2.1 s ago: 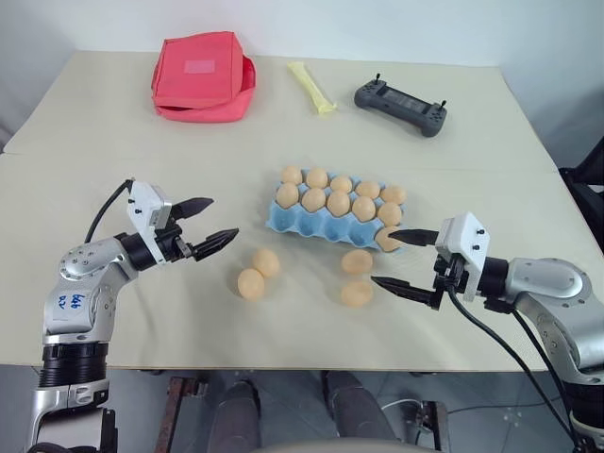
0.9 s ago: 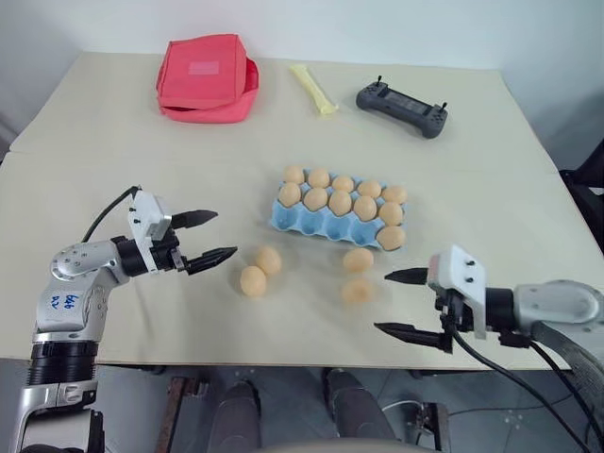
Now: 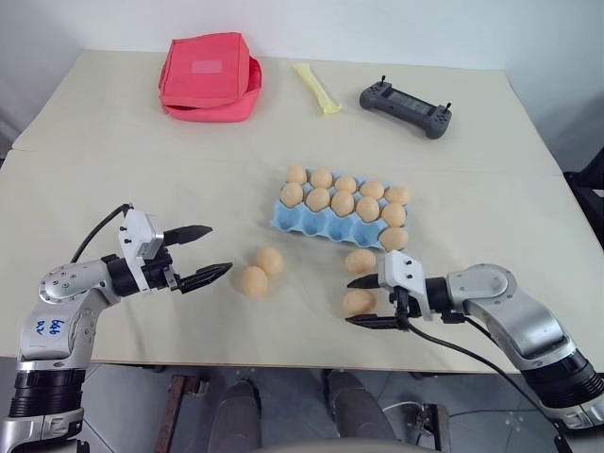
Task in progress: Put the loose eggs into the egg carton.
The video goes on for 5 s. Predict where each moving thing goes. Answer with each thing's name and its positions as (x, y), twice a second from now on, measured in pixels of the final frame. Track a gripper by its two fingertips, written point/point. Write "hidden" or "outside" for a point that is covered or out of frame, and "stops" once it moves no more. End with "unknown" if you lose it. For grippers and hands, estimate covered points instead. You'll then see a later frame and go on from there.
brown egg: (360, 303) (362, 274) (357, 220) (361, 230) (363, 232) (362, 231) stops
brown egg: (361, 262) (360, 262) (359, 262) (355, 262) (359, 262) (357, 261) (357, 261) (354, 262) (355, 245) (351, 219) (335, 213)
left gripper: (212, 228)/(233, 263) (216, 224)/(236, 258) (220, 216)/(241, 250) (220, 212)/(241, 246) (223, 209)/(244, 243) (223, 210)/(245, 244) (222, 214)/(244, 247) (217, 219)/(239, 253) stops
right gripper: (346, 286)/(345, 319) (349, 262)/(345, 285) (348, 206)/(339, 229) (357, 210)/(344, 243) (393, 225)/(377, 267) (393, 240)/(378, 280) (379, 253)/(363, 290) (358, 250)/(342, 285) (341, 229)/(330, 260) (333, 202)/(324, 226) (320, 192)/(309, 217)

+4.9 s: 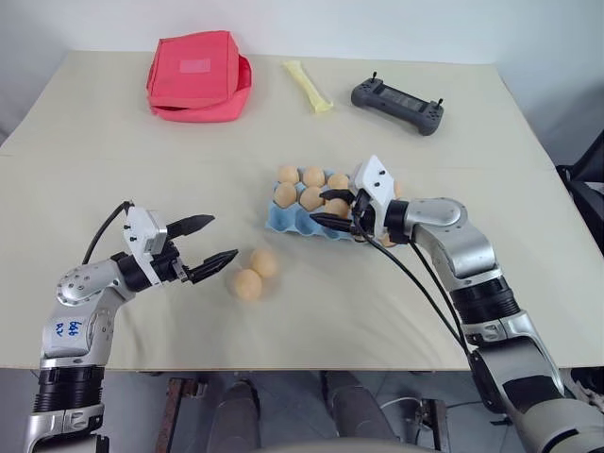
brown egg: (335, 210) (335, 222) (334, 224) (335, 224) (337, 224) (335, 224) (335, 224) (339, 224) stops
brown egg: (247, 285) (248, 285) (248, 284) (249, 284) (252, 283) (247, 282) (246, 284) (240, 216) (300, 193) (323, 216) (314, 223)
left gripper: (215, 217)/(239, 250) (218, 211)/(242, 244) (220, 207)/(243, 240) (210, 210)/(235, 243) (209, 256)/(242, 286) (231, 266)/(261, 293) (240, 271)/(266, 291) (235, 204)/(263, 225) (296, 182)/(319, 203) (321, 185)/(338, 214) (258, 179)/(278, 212)
right gripper: (319, 194)/(310, 215) (322, 184)/(306, 224) (394, 228)/(379, 270) (396, 226)/(384, 269) (370, 227)/(366, 271) (361, 226)/(358, 269) (362, 229)/(358, 272) (370, 226)/(363, 269) (383, 230)/(370, 274) (396, 235)/(380, 277) (392, 227)/(377, 270)

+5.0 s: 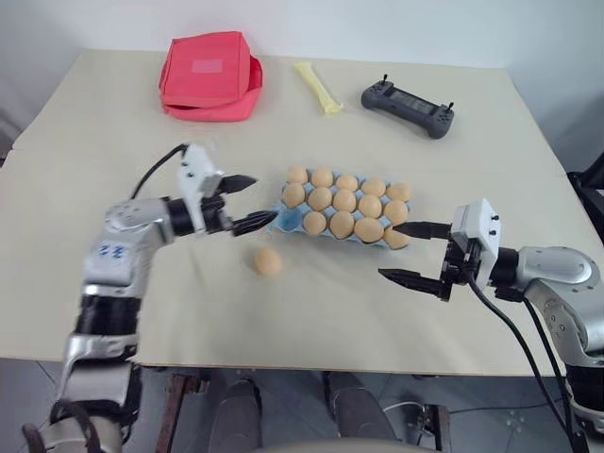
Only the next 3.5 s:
brown egg: (268, 261) (270, 261) (270, 260) (266, 252) (267, 231) (273, 200) (289, 215) (288, 216)
left gripper: (258, 179)/(278, 212) (188, 248)/(210, 277) (226, 235)/(246, 268) (267, 230)/(285, 260) (271, 219)/(289, 241) (280, 185)/(295, 204) (287, 177)/(306, 204) (267, 162)/(289, 195)

